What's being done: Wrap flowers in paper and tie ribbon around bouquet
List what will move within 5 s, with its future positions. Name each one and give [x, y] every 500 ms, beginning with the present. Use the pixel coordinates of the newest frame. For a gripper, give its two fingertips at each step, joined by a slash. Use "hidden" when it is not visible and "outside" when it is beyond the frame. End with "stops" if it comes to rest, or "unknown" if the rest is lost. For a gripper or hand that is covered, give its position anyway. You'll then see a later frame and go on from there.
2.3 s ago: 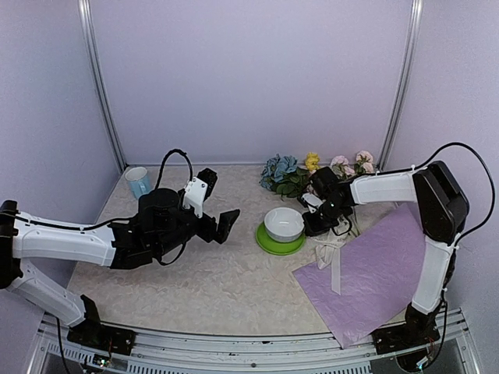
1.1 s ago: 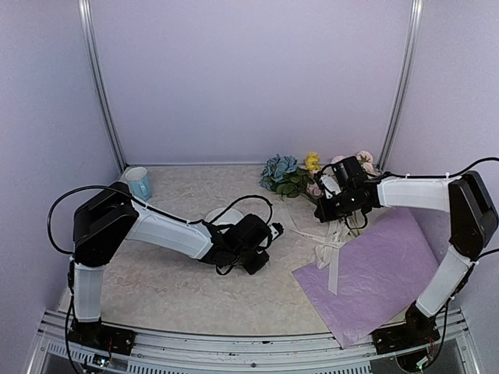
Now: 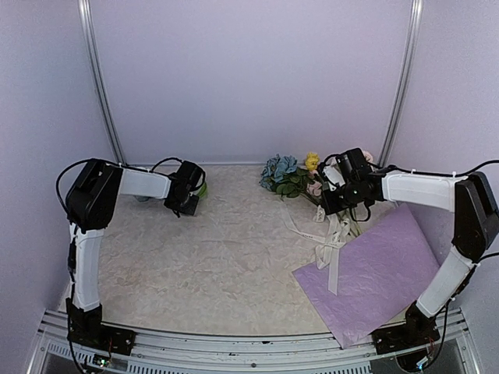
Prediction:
purple and pink wrapping paper: [373, 276] [373, 276] [373, 276] [372, 276] [372, 277] [372, 278] [372, 279] [369, 284] [366, 288] stops
robot's left gripper: [182, 206]/[183, 207] [175, 193]/[178, 193] [199, 198]/[206, 200] [219, 186]/[241, 197] [225, 189]/[248, 202] [259, 205]/[277, 221] [257, 211]/[274, 226] [254, 213]/[271, 230] [259, 218]/[274, 234] [308, 234]/[318, 251] [300, 253]/[310, 268]
robot's right gripper: [322, 205]/[322, 205] [346, 203]/[347, 203] [376, 202]/[403, 203] [387, 214]/[410, 213] [395, 217]/[408, 216] [381, 196]/[408, 194] [397, 219]/[419, 211] [408, 231]/[420, 225] [412, 221]/[413, 220] [380, 213]/[387, 212] [378, 210]/[406, 216]

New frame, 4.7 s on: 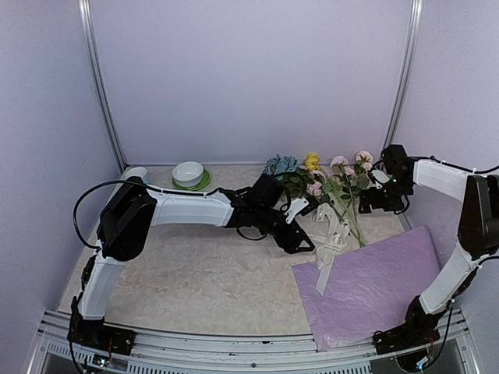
purple and pink wrapping paper: [366, 288] [366, 288] [366, 288] [366, 288] [366, 288] [367, 288] [368, 289] [368, 289] [367, 290] [363, 290] [341, 280]
robot's left gripper: [303, 236]/[313, 250] [299, 257]/[309, 272] [293, 255]/[303, 272] [345, 219]/[354, 231] [316, 255]/[328, 264] [269, 230]/[283, 240] [262, 232]/[276, 245] [261, 232]/[275, 245] [262, 229]/[276, 243] [260, 231]/[275, 244] [283, 244]/[293, 264]
robot's right gripper: [360, 210]/[384, 209] [398, 219]/[425, 233] [407, 237]/[426, 257] [383, 228]/[402, 241] [352, 203]/[370, 203] [345, 240]/[352, 228] [353, 264]/[356, 252] [355, 266]/[357, 253] [355, 262]/[355, 256] [352, 264]/[352, 263] [320, 251]/[320, 251]

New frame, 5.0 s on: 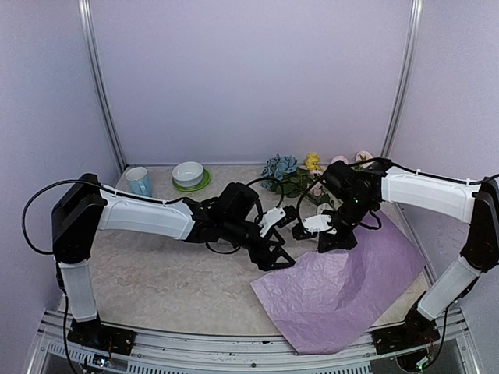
purple and pink wrapping paper: [343, 280] [323, 270] [280, 237] [224, 202] [211, 235] [232, 226] [251, 226] [266, 228] [259, 245] [254, 245] [240, 242]
cream ribbon: [326, 243] hidden hidden [324, 242] [324, 242] [328, 240] [332, 240] [336, 240] [337, 241] [342, 235] [347, 232]
blue hydrangea stem: [290, 181] [290, 181] [290, 181] [290, 181] [290, 181] [306, 177] [311, 178] [315, 178] stops
yellow flower stem: [325, 185] [325, 185] [325, 185] [325, 185] [325, 185] [335, 183] [341, 183] [345, 182] stops
pink flower stems: [347, 185] [347, 185] [347, 185] [347, 185] [347, 185] [356, 185] [360, 185] stops
robot's left gripper: [283, 244]/[293, 264] [282, 245]/[289, 255] [258, 241]/[259, 242] [190, 213]/[190, 213] [190, 236]/[191, 236] [219, 230]/[219, 230] [264, 202]/[264, 202] [219, 218]/[219, 218] [205, 245]/[206, 244] [194, 247]/[194, 247] [180, 250]/[181, 250]
robot's right gripper: [320, 251]/[320, 251] [304, 234]/[303, 233] [294, 216]/[301, 182] [306, 167]/[333, 152] [307, 192]/[330, 178] [326, 196]/[348, 185] [341, 194]/[364, 188] [336, 168]/[354, 166] [307, 238]/[318, 233] [314, 264]/[321, 262] [335, 237]/[343, 237]

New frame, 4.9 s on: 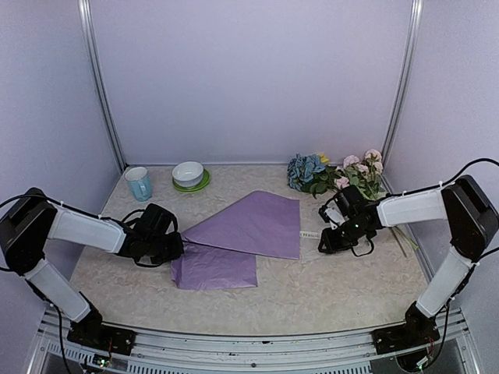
purple and pink wrapping paper: [239, 242] [246, 243] [251, 245] [251, 244] [250, 240] [250, 233] [244, 222] [238, 239] [240, 251] [245, 246] [249, 237]
cream ribbon: [346, 233] [351, 229] [355, 226] [355, 225] [354, 226] [353, 228] stops
robot's left gripper: [180, 250]/[180, 250] [192, 250]/[192, 250] [194, 249]/[194, 249] [195, 249]/[195, 249] [196, 249]/[196, 249] [197, 241]/[222, 248] [210, 208]/[238, 228] [188, 202]/[218, 224] [231, 209]/[252, 240] [248, 210]/[248, 210] [225, 195]/[226, 195]
robot's right gripper: [320, 249]/[328, 248] [343, 228]/[354, 229] [276, 256]/[290, 231] [275, 268]/[283, 239] [283, 239]/[284, 236] [280, 221]/[280, 221] [287, 208]/[287, 208] [302, 203]/[302, 202] [300, 205]/[301, 205] [300, 192]/[300, 192] [329, 153]/[355, 133]

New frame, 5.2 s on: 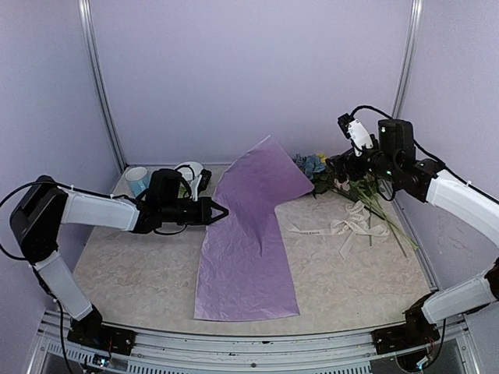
purple and pink wrapping paper: [250, 234] [258, 250] [265, 259] [266, 260] [265, 259] [265, 258] [266, 257] [267, 256] [266, 256] [272, 239] [275, 232]
robot's left gripper: [226, 212]/[227, 212] [230, 232]/[230, 232] [208, 224]/[234, 231] [218, 223]/[245, 237] [223, 233]/[249, 247] [225, 230]/[250, 243] [226, 229]/[251, 241] [226, 229]/[251, 241] [226, 229]/[250, 241] [254, 193]/[283, 209] [269, 178]/[301, 198]
robot's right gripper: [327, 161]/[353, 145] [319, 199]/[338, 189] [316, 217]/[331, 210] [308, 201]/[316, 198] [301, 204]/[310, 203] [291, 209]/[295, 210] [284, 204]/[290, 205] [282, 198]/[289, 199] [283, 206]/[284, 206] [284, 161]/[285, 162] [272, 135]/[272, 136]

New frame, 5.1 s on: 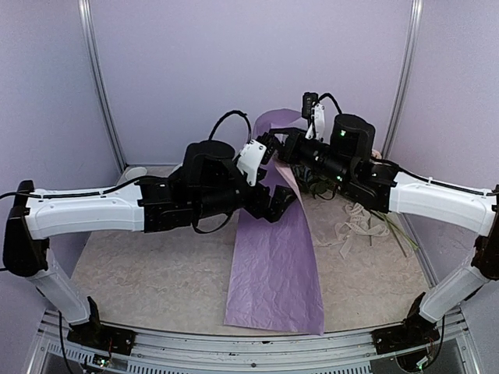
purple and pink wrapping paper: [275, 232] [270, 235] [267, 237] [254, 241] [251, 252] [248, 261] [238, 263] [228, 261] [232, 260] [232, 261] [227, 261]
robot's left gripper: [266, 174]/[298, 194] [257, 163]/[286, 178] [266, 183]/[282, 190] [221, 175]/[221, 175] [192, 212]/[192, 212] [182, 227]/[182, 227] [180, 229]/[180, 229] stops
robot's right gripper: [271, 132]/[271, 132] [270, 128]/[270, 128] [266, 129]/[267, 129] [251, 142]/[280, 133] [300, 179]/[325, 173] [291, 205]/[310, 199] [274, 207]/[284, 208] [259, 210]/[266, 214] [261, 193]/[275, 194] [262, 198]/[279, 190] [243, 214]/[252, 205]

